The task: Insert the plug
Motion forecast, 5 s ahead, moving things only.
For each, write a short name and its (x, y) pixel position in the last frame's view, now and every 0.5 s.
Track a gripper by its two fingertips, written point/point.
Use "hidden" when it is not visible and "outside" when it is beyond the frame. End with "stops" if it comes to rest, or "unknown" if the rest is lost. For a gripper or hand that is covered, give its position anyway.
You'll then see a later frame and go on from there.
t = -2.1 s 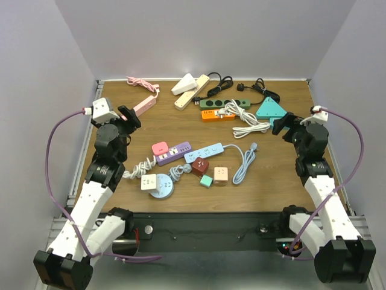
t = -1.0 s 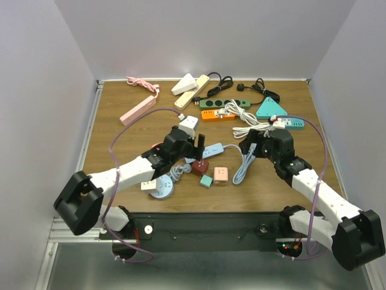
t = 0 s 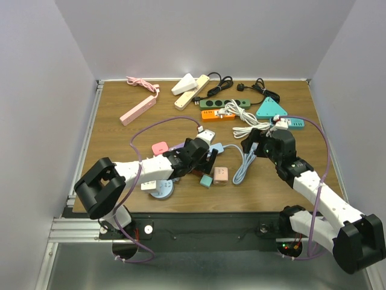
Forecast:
dark red cube adapter: (200, 167) (200, 167) (202, 161) (208, 145) (206, 143) (205, 143) (203, 144) (205, 144) (206, 145) (199, 152) (193, 164)
robot's left gripper: (194, 157)/(211, 165) (199, 161)/(211, 167) (191, 148)/(203, 150) (201, 140)/(208, 135) (201, 139)/(204, 132) (200, 142)/(200, 134) (199, 144)/(198, 134) (199, 146)/(199, 136) (174, 137)/(184, 129) (138, 151)/(154, 141) (147, 172)/(165, 163)
robot's right gripper: (242, 141)/(260, 143) (241, 142)/(260, 143) (234, 135)/(252, 130) (216, 144)/(227, 131) (207, 153)/(216, 137) (201, 153)/(211, 135) (199, 149)/(205, 137) (198, 150)/(204, 138) (204, 147)/(212, 138) (187, 166)/(198, 164) (182, 170)/(194, 168)

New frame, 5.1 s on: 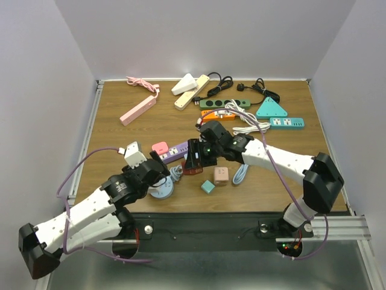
dark red cube adapter: (192, 166) (201, 162) (209, 157) (210, 157) (210, 157) (207, 158) (203, 166) (199, 176) stops
round light blue socket: (161, 186) (161, 186) (161, 186) (164, 186) (173, 182) (183, 179) stops
robot's left gripper: (147, 175)/(165, 166) (143, 183)/(162, 173) (141, 187)/(160, 175) (142, 183)/(161, 173) (148, 182)/(167, 172) (162, 181)/(181, 173) (159, 173)/(177, 164) (162, 175)/(180, 170) (161, 173)/(178, 167) (167, 178)/(183, 175) (169, 178)/(183, 176)
robot's right gripper: (185, 167)/(197, 166) (201, 154)/(212, 154) (202, 159)/(214, 159) (202, 158)/(214, 158) (202, 158)/(213, 158) (199, 160)/(211, 160) (191, 165)/(203, 164) (190, 177)/(204, 175) (188, 181)/(202, 180) (190, 177)/(204, 176) (190, 177)/(204, 176)

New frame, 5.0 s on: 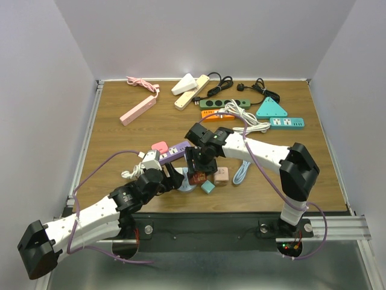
robot's right gripper: (190, 177)/(204, 176) (189, 174)/(203, 173) (189, 171)/(203, 171) (187, 168)/(202, 168) (189, 169)/(203, 168) (189, 172)/(204, 170) (189, 174)/(204, 172) (189, 176)/(204, 175) stops

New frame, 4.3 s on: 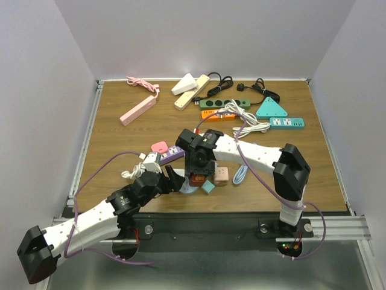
dark red cube adapter: (197, 178) (197, 178) (197, 178) (197, 178) (197, 178) (198, 179) (198, 179) (198, 179) (195, 179) (193, 179) (183, 180)
round light blue socket: (188, 182) (188, 182) (188, 182) (188, 182) (188, 182) (189, 183) (189, 183) (189, 183) (187, 183) (186, 183) (177, 184)
white cube adapter: (178, 178) (178, 178) (179, 178) (179, 178) (179, 178) (180, 179) (181, 179) (181, 179) (179, 179) (178, 179) (169, 180)
robot's left gripper: (171, 179)/(184, 178) (171, 179)/(184, 178) (171, 178)/(179, 178) (170, 179)/(178, 179) (171, 179)/(177, 179) (172, 179)/(177, 178) (172, 178)/(177, 178) (172, 178)/(177, 178) (172, 178)/(177, 178) (173, 178)/(178, 177) (161, 163)/(177, 161)
robot's right gripper: (191, 176)/(206, 176) (191, 176)/(205, 176) (190, 176)/(205, 176) (190, 176)/(204, 176) (190, 177)/(204, 177) (191, 178)/(208, 178) (191, 174)/(210, 175) (195, 176)/(207, 176) (194, 178)/(203, 178) (195, 180)/(203, 180) (182, 179)/(190, 180)

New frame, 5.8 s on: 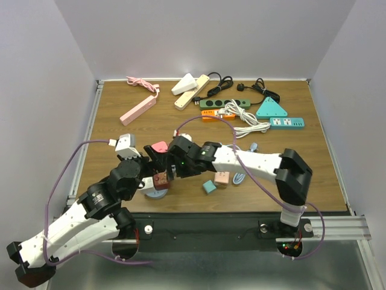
small teal plug: (209, 187) (209, 187) hidden hidden (211, 187) (204, 166) (199, 155) (196, 150) (195, 150) hidden hidden
robot's left gripper: (149, 157)/(167, 154) (179, 160)/(196, 162) (202, 177)/(216, 186) (202, 179)/(216, 191) (205, 184)/(213, 191) (199, 168)/(207, 172) (193, 155)/(202, 156) (191, 152)/(200, 153) (190, 152)/(200, 153) (191, 154)/(201, 155) (185, 152)/(202, 153)
robot's right gripper: (168, 177)/(186, 173) (214, 158)/(234, 160) (221, 155)/(242, 159) (221, 155)/(242, 159) (221, 154)/(242, 159) (215, 148)/(235, 152) (199, 140)/(215, 145) (194, 144)/(207, 149) (190, 149)/(201, 153) (191, 152)/(198, 155) (194, 150)/(199, 152)

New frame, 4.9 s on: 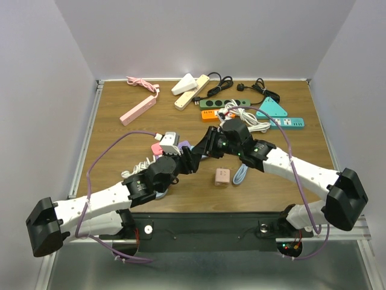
small teal plug: hidden (204, 143) (196, 150) (188, 156) (190, 151) (193, 145) (195, 138) (190, 132) (190, 137) stops
purple power strip: (174, 153) (174, 153) (174, 153) (174, 153) (177, 149) (180, 144) (183, 140) (184, 142) (184, 144) (187, 146) (188, 146)
pink square adapter: (160, 148) hidden hidden hidden hidden hidden (173, 141) (173, 141) (174, 141) (177, 141) (178, 142)
robot's left gripper: (189, 153)/(200, 154) (167, 143)/(185, 140) (146, 148)/(163, 140) (151, 151)/(168, 144) (157, 151)/(174, 145) (172, 151)/(188, 145) (170, 151)/(187, 148) (165, 152)/(179, 149) (168, 152)/(179, 150) (175, 154)/(178, 153) (176, 155)/(178, 155)
robot's right gripper: (191, 151)/(196, 153) (199, 142)/(204, 143) (190, 146)/(195, 147) (183, 155)/(189, 155) (183, 147)/(188, 148) (198, 135)/(203, 135) (191, 137)/(196, 138) (185, 128)/(191, 129) (186, 136)/(192, 137) (185, 133)/(191, 134) (189, 136)/(195, 137)

